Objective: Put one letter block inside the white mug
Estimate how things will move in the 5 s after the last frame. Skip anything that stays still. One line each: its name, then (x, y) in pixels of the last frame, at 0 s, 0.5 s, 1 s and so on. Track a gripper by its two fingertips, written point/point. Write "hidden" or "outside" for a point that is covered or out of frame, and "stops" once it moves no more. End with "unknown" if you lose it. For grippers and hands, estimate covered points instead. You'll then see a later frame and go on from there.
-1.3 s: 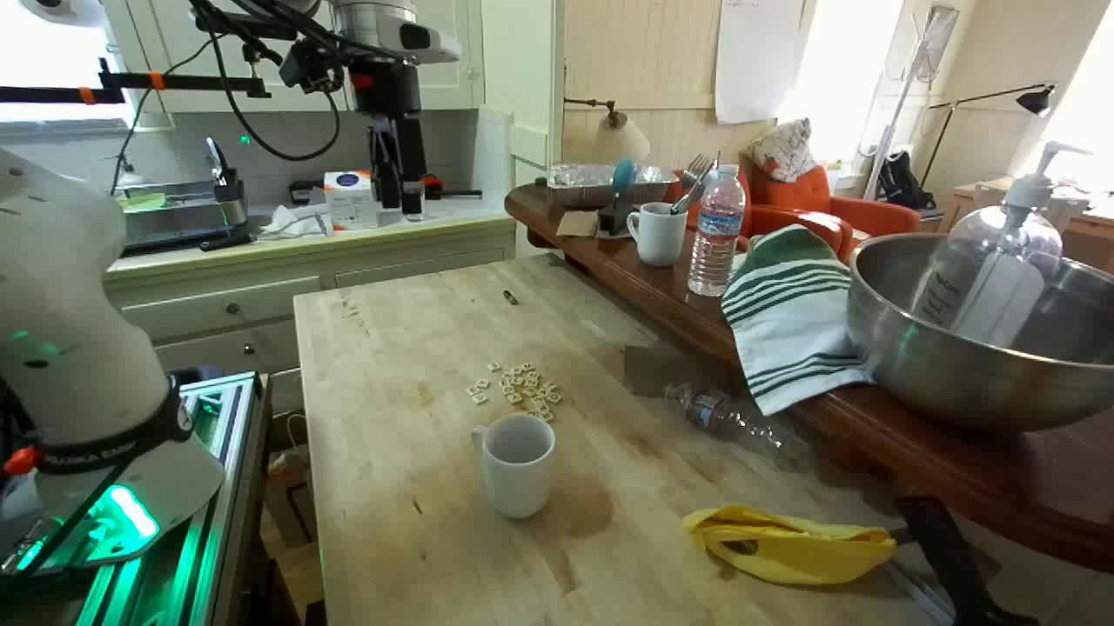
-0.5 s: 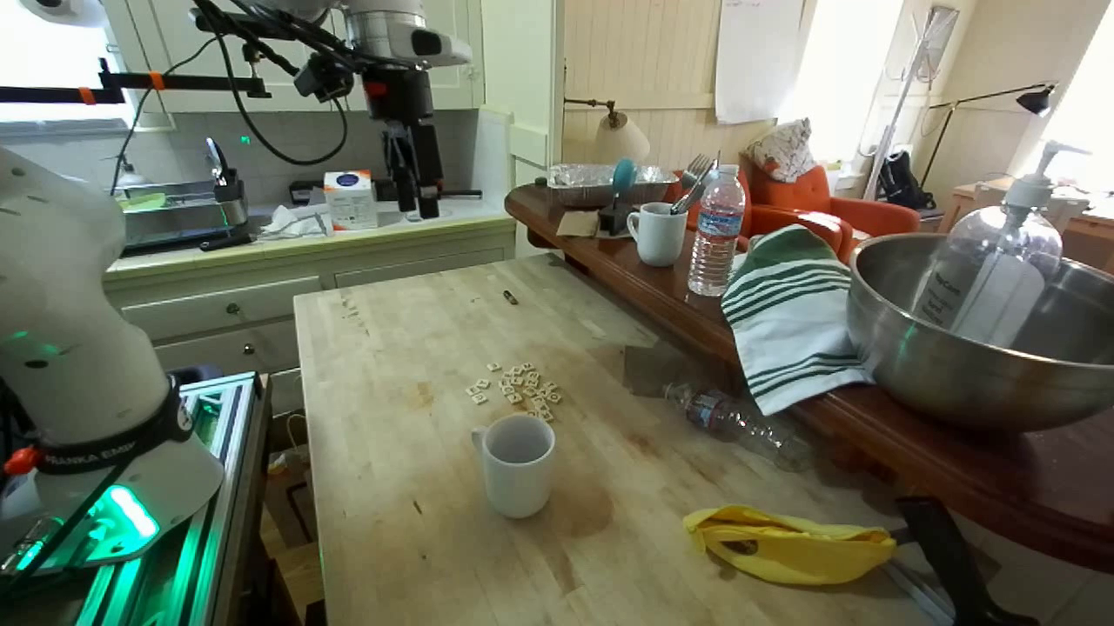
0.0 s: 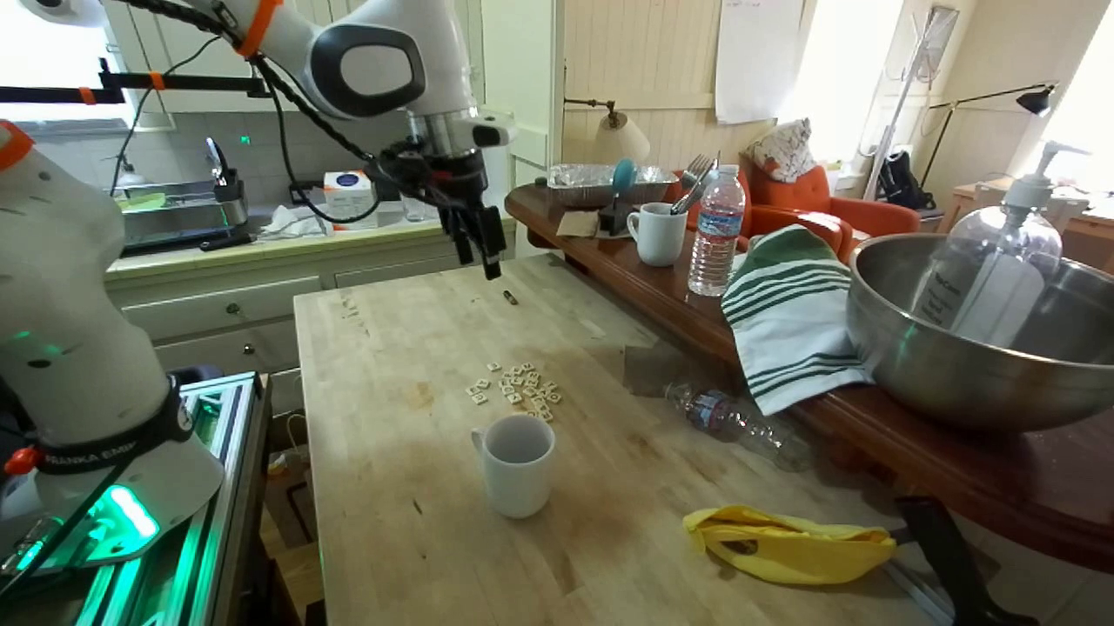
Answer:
gripper: (495, 278)/(469, 265) (502, 325)/(491, 318) (505, 333)/(504, 333) (518, 337)/(518, 337) (517, 349)/(517, 349) (515, 359)/(515, 359) (518, 365)/(518, 365) (518, 368)/(518, 368) (517, 361)/(517, 361) (521, 346)/(517, 344) (529, 331)/(501, 326)

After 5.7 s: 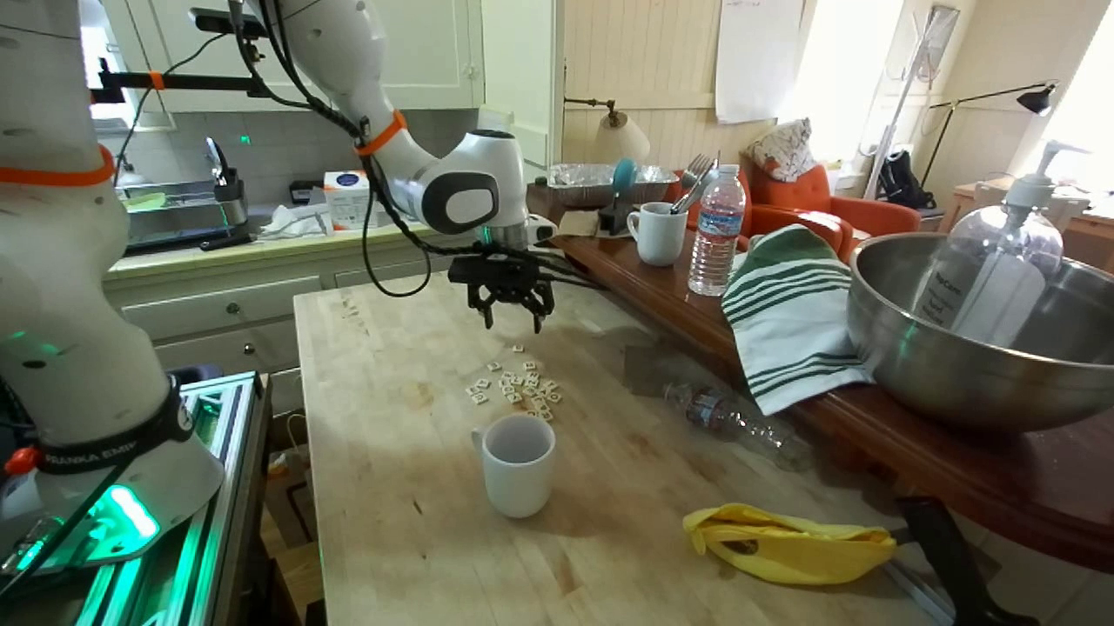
small cream letter block: (517, 349) (517, 349) (517, 349) (517, 349) (518, 349) (515, 349) (520, 354) (501, 361) (490, 386) (526, 409) (529, 426)
gripper: (537, 330)/(492, 327) (534, 332)/(492, 331) (524, 343)/(500, 343) (526, 349)/(503, 349) (528, 349)/(513, 349) (520, 346)/(510, 345) (526, 358)/(515, 355) (510, 360)/(500, 357) (493, 388)/(486, 383) (536, 413)/(528, 406) (532, 426)/(524, 418)

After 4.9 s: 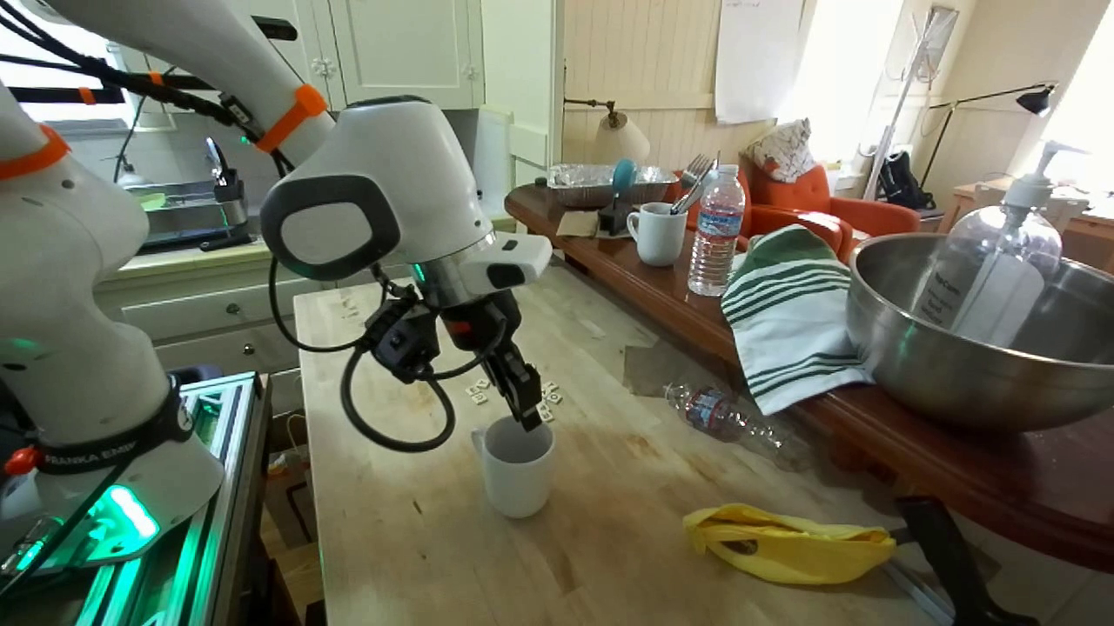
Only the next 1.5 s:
gripper: (533, 426)/(525, 418) (540, 429)/(516, 405) (536, 413)/(503, 380) (533, 319)/(493, 295)

